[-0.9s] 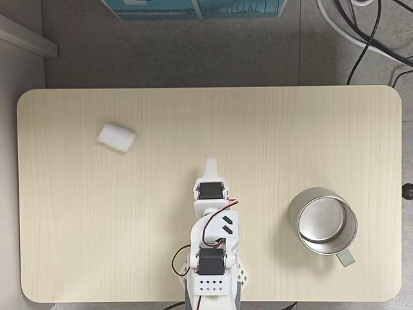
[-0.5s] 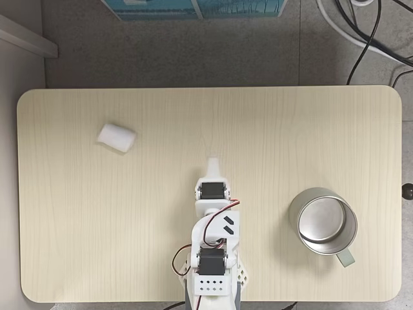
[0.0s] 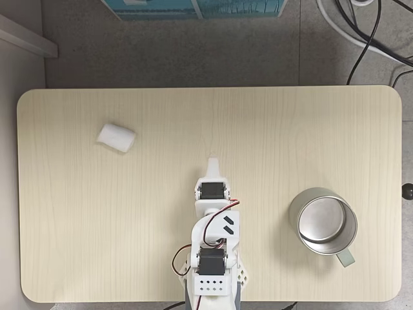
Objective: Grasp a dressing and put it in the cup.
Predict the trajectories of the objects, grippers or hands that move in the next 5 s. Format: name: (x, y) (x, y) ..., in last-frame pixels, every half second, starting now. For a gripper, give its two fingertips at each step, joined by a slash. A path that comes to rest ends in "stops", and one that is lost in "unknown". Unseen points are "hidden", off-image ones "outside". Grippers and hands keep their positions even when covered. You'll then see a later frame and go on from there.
white robot gripper: (213, 154)/(213, 159) (185, 151)/(186, 157) (157, 145)/(159, 155) (130, 122)/(130, 151) (116, 109)/(112, 149) (119, 109)/(112, 149) (117, 123)/(112, 148) (117, 129)/(113, 145) (142, 126)/(139, 140) (223, 142)/(219, 154) (292, 182)/(285, 193)

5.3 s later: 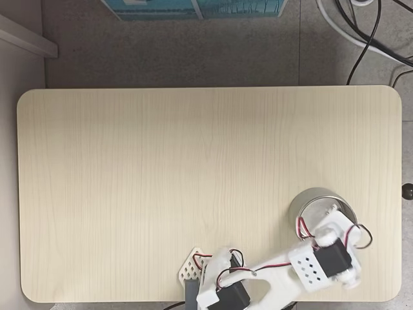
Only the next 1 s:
white gauze roll: (322, 213) (326, 216) (314, 218)
white robot gripper: (329, 209)/(320, 220) (360, 212)/(325, 227) (365, 208)/(325, 227)

